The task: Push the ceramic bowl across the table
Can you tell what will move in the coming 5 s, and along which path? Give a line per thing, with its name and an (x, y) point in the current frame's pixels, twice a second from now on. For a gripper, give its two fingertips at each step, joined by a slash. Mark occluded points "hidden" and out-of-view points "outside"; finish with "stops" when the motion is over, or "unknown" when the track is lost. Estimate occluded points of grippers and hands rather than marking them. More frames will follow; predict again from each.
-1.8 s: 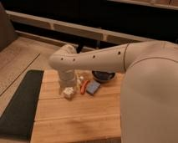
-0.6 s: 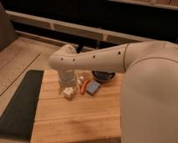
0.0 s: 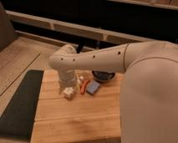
robot's right gripper: (62, 94)/(80, 92) (62, 93)/(79, 92) (72, 85)/(88, 85) (77, 82)/(92, 84) (89, 80)/(103, 81) (92, 77)/(106, 76) (92, 76)/(106, 76) (96, 81)/(110, 79) (103, 83)/(117, 82) (102, 87)/(114, 85) (101, 82)/(112, 78)

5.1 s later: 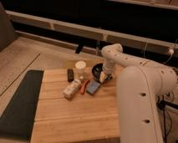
black ceramic bowl: (103, 73) (103, 73) (103, 73) (103, 73) (103, 73) (102, 71) (100, 68) (99, 65) stops
robot's right gripper: (101, 82)/(112, 77) (102, 81)/(113, 76) (105, 88)/(117, 83) (106, 90)/(118, 85) (111, 91)/(123, 87) (109, 84)/(120, 78) (106, 76)/(116, 69) (111, 64)/(122, 58) (111, 64)/(122, 58) (109, 68)/(120, 62) (103, 74)/(114, 68)

